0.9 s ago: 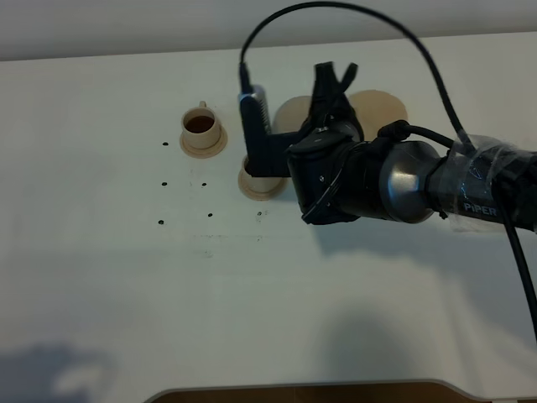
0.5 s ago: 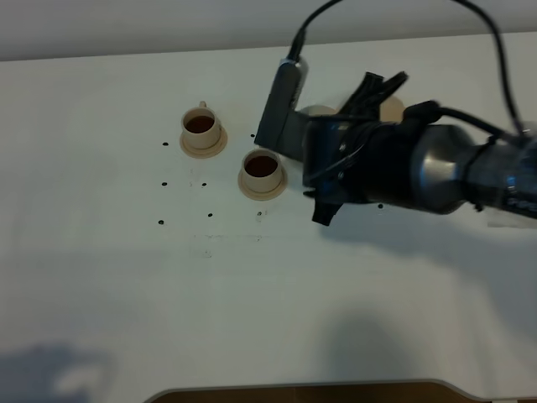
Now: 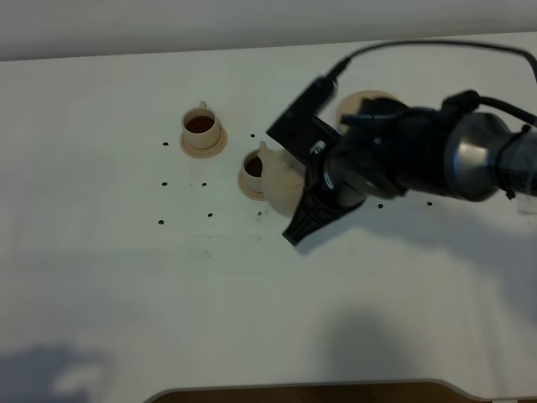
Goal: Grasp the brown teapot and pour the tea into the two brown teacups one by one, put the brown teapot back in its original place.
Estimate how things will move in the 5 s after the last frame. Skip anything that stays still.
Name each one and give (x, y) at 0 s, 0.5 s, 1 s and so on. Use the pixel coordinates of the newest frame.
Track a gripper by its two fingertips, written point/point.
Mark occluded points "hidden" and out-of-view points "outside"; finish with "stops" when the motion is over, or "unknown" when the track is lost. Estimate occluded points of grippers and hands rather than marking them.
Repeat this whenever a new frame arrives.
brown teapot: (290, 180) (305, 143) (353, 71) (374, 93) (370, 103) stops
black robot gripper: (310, 196)/(318, 189) (326, 160)/(334, 152) (371, 90)/(379, 84) (388, 113)/(397, 108) (383, 123)/(392, 119) (384, 128)/(399, 121) (431, 185)/(449, 170) (478, 242)/(499, 219) outside outside outside

